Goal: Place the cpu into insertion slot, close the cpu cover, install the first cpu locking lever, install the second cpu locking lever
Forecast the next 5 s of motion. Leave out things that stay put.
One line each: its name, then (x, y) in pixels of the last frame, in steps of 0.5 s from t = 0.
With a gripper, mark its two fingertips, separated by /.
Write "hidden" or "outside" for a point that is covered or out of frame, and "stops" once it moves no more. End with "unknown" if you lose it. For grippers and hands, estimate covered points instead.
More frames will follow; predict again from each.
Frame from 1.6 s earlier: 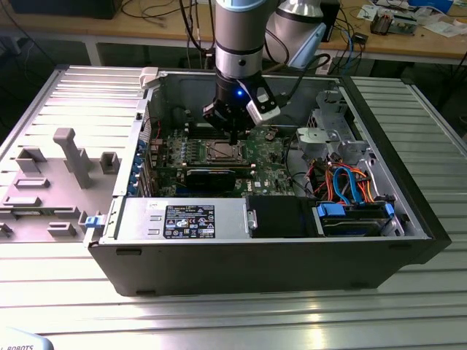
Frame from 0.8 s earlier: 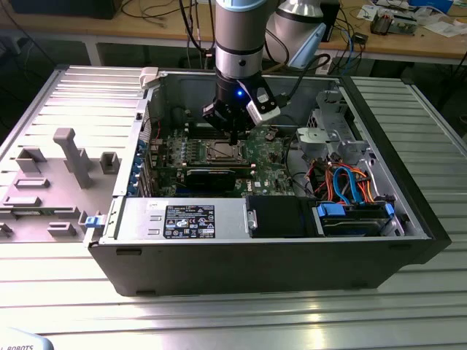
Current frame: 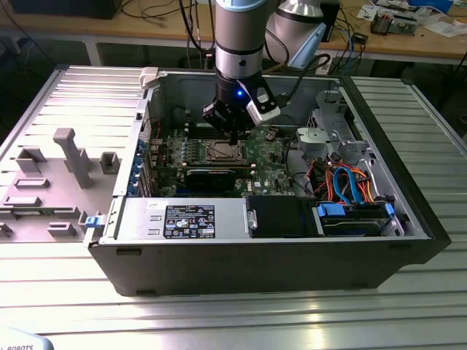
gripper: (232, 151)/(232, 151) (232, 151)/(232, 151) (232, 150)/(232, 150) (233, 153)/(232, 153) (230, 153)/(229, 153) (229, 153)/(229, 153) (229, 153)/(229, 153) (229, 153)/(229, 153) (229, 153)/(229, 153) (224, 155)/(223, 155) (219, 159)/(219, 159)

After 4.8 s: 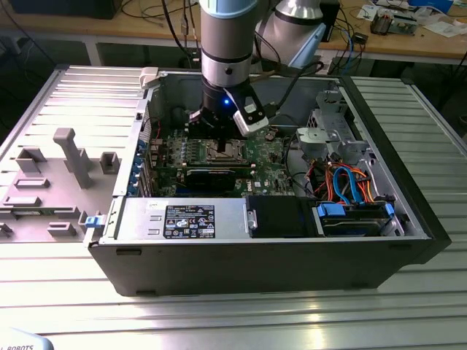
gripper: (221, 157)/(220, 157) (214, 163)/(214, 163) (212, 167)/(212, 167) (210, 168)/(210, 168) (209, 170)/(208, 170) (209, 170)/(208, 170) (208, 170)/(207, 170) (207, 170)/(207, 170) (205, 170)/(204, 170) stops

